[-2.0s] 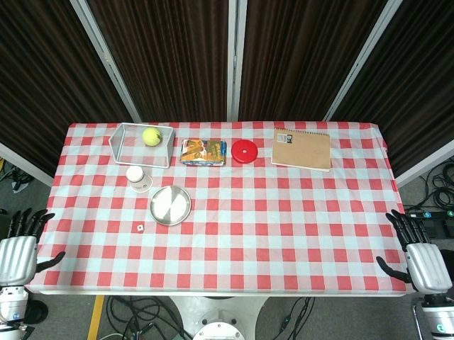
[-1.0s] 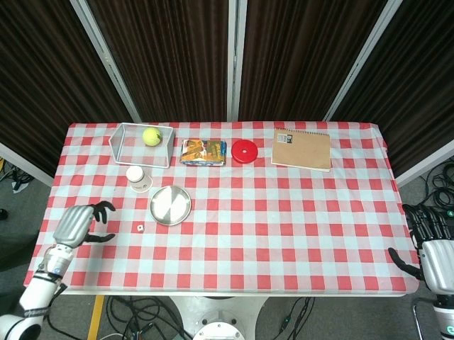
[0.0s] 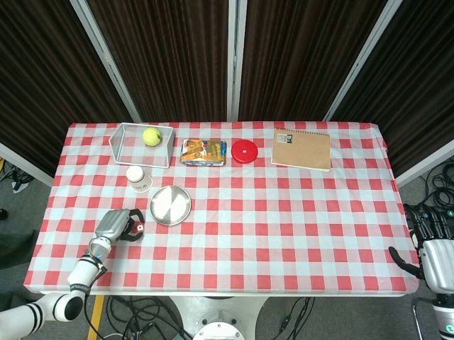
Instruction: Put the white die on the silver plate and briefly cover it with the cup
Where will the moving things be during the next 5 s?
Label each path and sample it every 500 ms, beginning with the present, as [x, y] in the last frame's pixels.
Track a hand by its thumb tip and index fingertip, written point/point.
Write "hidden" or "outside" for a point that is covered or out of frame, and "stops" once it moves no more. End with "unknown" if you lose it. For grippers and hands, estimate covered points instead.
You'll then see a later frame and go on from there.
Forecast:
white die: [140, 228] [143, 224] [155, 211] [167, 210] [167, 210] [167, 210] [167, 210] [167, 210] hidden hidden hidden
white paper cup: [139, 179] [139, 179] [139, 179] [139, 179] [139, 179] [139, 179] [139, 179] [142, 182] [157, 199] [165, 204] [166, 203]
left robot hand: [142, 234]/[143, 222] [144, 229]/[145, 221] [155, 214]/[156, 203] [163, 208]/[166, 189] [127, 199]/[124, 181] [128, 192]/[120, 168] [140, 187]/[133, 165] [143, 190]/[137, 169] [160, 209]/[159, 188] [168, 214]/[168, 193] [171, 214]/[170, 193]

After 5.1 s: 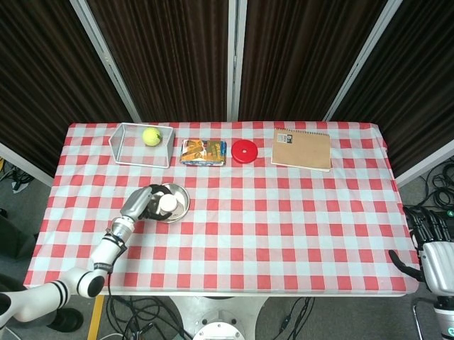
white paper cup: [167, 203] [164, 197] [166, 203] [165, 198] [165, 196] [166, 200] [170, 208] [170, 206] [168, 202] [168, 203] [160, 194]
silver plate: [169, 203] [170, 204] [170, 204] [170, 204] [171, 205] [172, 205] [174, 208] [175, 210] [172, 207] [175, 209] [172, 205]
left robot hand: [171, 214]/[170, 193] [164, 205]/[162, 184] [170, 213]/[169, 192] [167, 206]/[166, 186] [165, 204]/[163, 183] [166, 208]/[165, 187] [173, 217]/[173, 197] [172, 215]/[172, 195] [168, 210]/[167, 189] [170, 212]/[169, 192] [160, 202]/[158, 181]
right robot hand: [389, 251]/[404, 208] [388, 250]/[402, 207] [383, 253]/[392, 210] [379, 255]/[383, 212] [381, 256]/[385, 214] [378, 257]/[382, 214] [378, 256]/[382, 214] [379, 256]/[383, 213] [380, 256]/[385, 214] stops

